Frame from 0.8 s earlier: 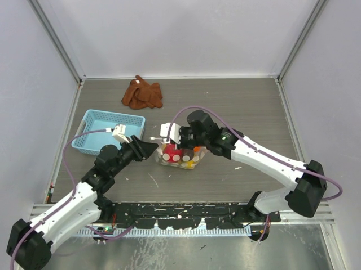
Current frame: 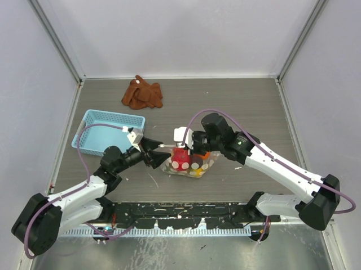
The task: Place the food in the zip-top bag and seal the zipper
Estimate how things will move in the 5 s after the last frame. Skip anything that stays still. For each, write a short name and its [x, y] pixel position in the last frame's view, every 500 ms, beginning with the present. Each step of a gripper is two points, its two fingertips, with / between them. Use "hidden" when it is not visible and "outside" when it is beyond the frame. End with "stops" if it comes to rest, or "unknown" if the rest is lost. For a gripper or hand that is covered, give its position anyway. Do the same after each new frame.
clear zip-top bag of toy fruit: [188, 161] [187, 162] [185, 163] [181, 164] [180, 165] [180, 165] [181, 166] [182, 166] [183, 165] [183, 162] [180, 157]
robot's left gripper: [163, 143]/[170, 153] [169, 148]/[172, 155] [170, 152]/[170, 152] [169, 152]/[169, 152] [169, 152]/[169, 152] [169, 152]/[169, 152] [168, 152]/[169, 152] [171, 150]/[172, 155] [171, 152]/[171, 152] [169, 149]/[169, 149] [161, 141]/[161, 141]
robot's right gripper: [184, 148]/[184, 147] [184, 150]/[184, 149] [184, 151]/[184, 147] [168, 156]/[168, 147] [160, 153]/[160, 147] [162, 148]/[162, 146] [164, 150]/[164, 148] [165, 152]/[165, 150] [166, 151]/[166, 149] [176, 149]/[176, 147] [183, 148]/[183, 146]

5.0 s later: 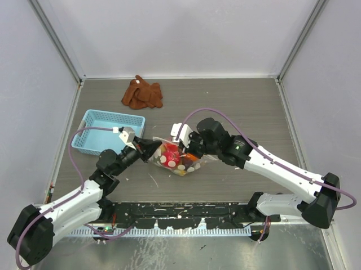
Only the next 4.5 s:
clear zip-top bag of toy fruit: [179, 157] [174, 149] [177, 139] [183, 134] [189, 135] [180, 141] [172, 153] [170, 157] stops
robot's left gripper: [160, 140]/[160, 140] [154, 129]/[154, 129] [154, 116]/[155, 116] [163, 105]/[164, 105] [165, 113]/[166, 113] [135, 116]/[150, 113] [102, 127]/[123, 123] [88, 134]/[112, 130] [82, 138]/[105, 133] [81, 139]/[105, 134]
robot's right gripper: [183, 148]/[184, 146] [190, 144]/[191, 142] [200, 139]/[201, 137] [215, 131]/[217, 129] [217, 133]/[219, 131] [199, 163]/[200, 162] [183, 178]/[187, 168] [193, 134]/[208, 127] [235, 124]/[254, 128] [244, 124]/[263, 132]

